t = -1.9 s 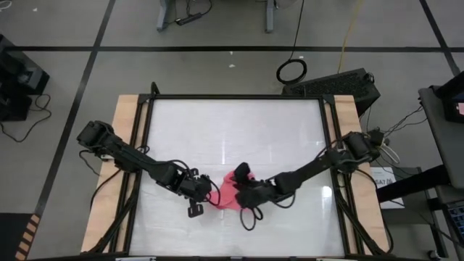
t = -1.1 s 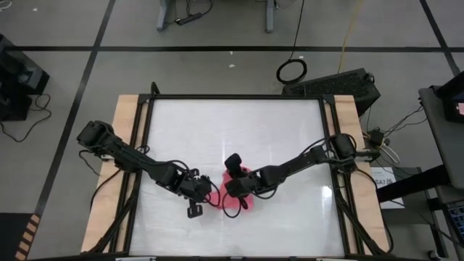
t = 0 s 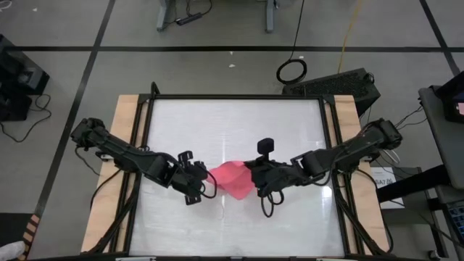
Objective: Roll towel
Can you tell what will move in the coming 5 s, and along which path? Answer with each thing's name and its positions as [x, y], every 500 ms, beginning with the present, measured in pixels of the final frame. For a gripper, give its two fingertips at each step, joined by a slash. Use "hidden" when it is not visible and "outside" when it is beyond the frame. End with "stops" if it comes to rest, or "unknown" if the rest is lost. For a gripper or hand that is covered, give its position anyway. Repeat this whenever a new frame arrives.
pink towel: [233, 178] [233, 181] [234, 184] [235, 184] [236, 186] [237, 187] [238, 188] [238, 188] [238, 188] [238, 188] [241, 186]
robot's left gripper: [203, 177]/[203, 178] [203, 178]/[203, 179] [204, 177]/[205, 185] [207, 178]/[209, 187] [210, 186]/[211, 194] [213, 198]/[213, 201] [216, 201]/[216, 202] [218, 201]/[218, 202] [218, 201]/[218, 209] [218, 200]/[219, 202] [213, 186]/[213, 186]
robot's right gripper: [245, 162]/[245, 162] [248, 170]/[248, 170] [255, 178]/[255, 178] [255, 180]/[255, 180] [255, 180]/[255, 180] [255, 180]/[255, 180] [255, 180]/[255, 180] [255, 180]/[255, 180] [255, 180]/[255, 180] [255, 180]/[255, 180] [256, 173]/[256, 173]

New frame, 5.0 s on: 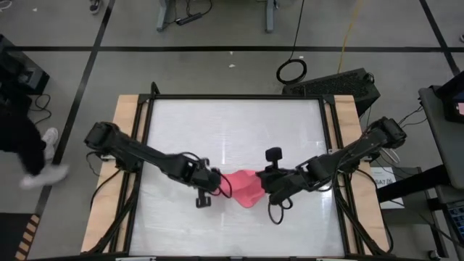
pink towel: [241, 186] [241, 152] [238, 136] [239, 163] [241, 181] [241, 193] [241, 189] [240, 182] [241, 180] stops
robot's left gripper: [213, 186]/[213, 186] [205, 134]/[205, 134] [205, 141]/[205, 141] [206, 194]/[206, 194] [206, 213]/[206, 213] [207, 228]/[207, 228] [215, 194]/[215, 194] [209, 172]/[209, 172] [209, 170]/[209, 173] [207, 162]/[208, 171] [211, 171]/[212, 180]
robot's right gripper: [256, 173]/[256, 173] [266, 134]/[266, 134] [267, 149]/[267, 149] [267, 193]/[267, 193] [269, 212]/[269, 212] [273, 216]/[273, 216] [265, 190]/[265, 190] [266, 169]/[266, 169] [268, 166]/[268, 166] [269, 167]/[271, 160] [267, 175]/[268, 167]

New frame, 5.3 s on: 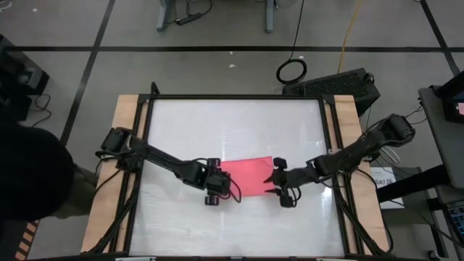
pink towel: [243, 178] [241, 178] [239, 181] [238, 178] [239, 176] [239, 176] [239, 176] [239, 178] [237, 180] [235, 182] [236, 185]
robot's left gripper: [222, 177]/[222, 187] [220, 177]/[220, 186] [223, 196]/[223, 205] [232, 192]/[234, 201] [222, 189]/[219, 199] [226, 194]/[223, 203] [226, 198]/[223, 207] [226, 201]/[222, 209] [224, 207]/[218, 215] [226, 208]/[223, 217] [222, 213]/[222, 215]
robot's right gripper: [265, 191]/[264, 183] [265, 203]/[264, 195] [265, 181]/[266, 174] [263, 152]/[265, 145] [259, 195]/[256, 188] [252, 213]/[247, 206] [245, 209]/[242, 203] [248, 212]/[248, 212] [249, 210]/[249, 210] [249, 210]/[249, 210] [250, 219]/[250, 219]

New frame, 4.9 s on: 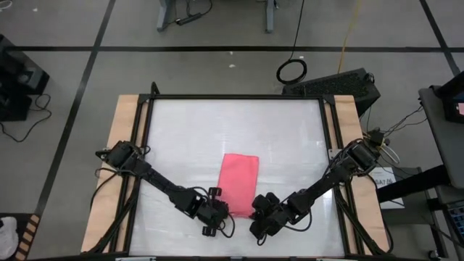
robot's left gripper: [223, 211]/[222, 216] [218, 217]/[218, 217] [221, 210]/[221, 210] [222, 204]/[222, 205] [221, 205]/[221, 205] [219, 209]/[219, 209] [218, 207]/[218, 210] [213, 186]/[212, 192] [217, 204]/[213, 212] [218, 210]/[215, 218] [215, 211]/[209, 222]
robot's right gripper: [251, 217]/[251, 217] [251, 221]/[251, 221] [255, 221]/[255, 213] [250, 221]/[247, 215] [245, 210]/[243, 205] [244, 207]/[243, 202] [243, 207]/[243, 206] [242, 217]/[242, 217] [238, 218]/[238, 218] stops

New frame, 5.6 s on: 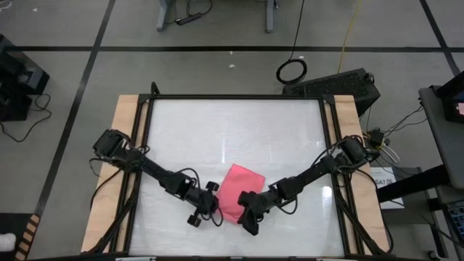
robot's left gripper: [216, 212]/[215, 213] [213, 216]/[213, 216] [214, 217]/[214, 217] [216, 213]/[216, 213] [223, 195]/[221, 202] [222, 205]/[216, 215] [229, 206]/[224, 216] [227, 208]/[227, 209] [225, 208]/[225, 209] [225, 205]/[225, 205] [230, 205]/[230, 206]
robot's right gripper: [238, 223]/[238, 223] [254, 221]/[252, 209] [246, 228]/[245, 217] [244, 224]/[243, 217] [243, 225]/[243, 225] [246, 219]/[246, 219] [250, 214]/[250, 214] [249, 222]/[249, 217] [254, 225]/[252, 212] [250, 216]/[249, 204] [251, 210]/[252, 205]

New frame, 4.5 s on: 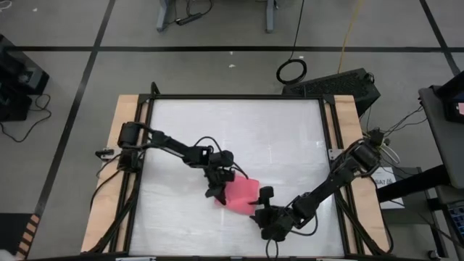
pink towel: [239, 194] [240, 194] [244, 205] [243, 202] [244, 198] [245, 196] [246, 197] [246, 202] [245, 208] [252, 209] [254, 207]
robot's left gripper: [225, 205]/[225, 205] [230, 205]/[230, 206] [231, 191]/[229, 197] [231, 203]/[226, 212] [231, 202]/[227, 211] [234, 198]/[231, 207] [235, 194]/[232, 201] [233, 204]/[232, 204] [230, 214]/[230, 214] [238, 216]/[238, 216] [238, 208]/[238, 208]
robot's right gripper: [250, 216]/[249, 204] [251, 210]/[252, 205] [255, 220]/[256, 219] [251, 212]/[251, 212] [256, 207]/[256, 207] [254, 207]/[254, 207] [254, 207]/[254, 207] [256, 213]/[256, 210] [265, 220]/[263, 210] [267, 227]/[265, 216] [266, 216]/[266, 206]

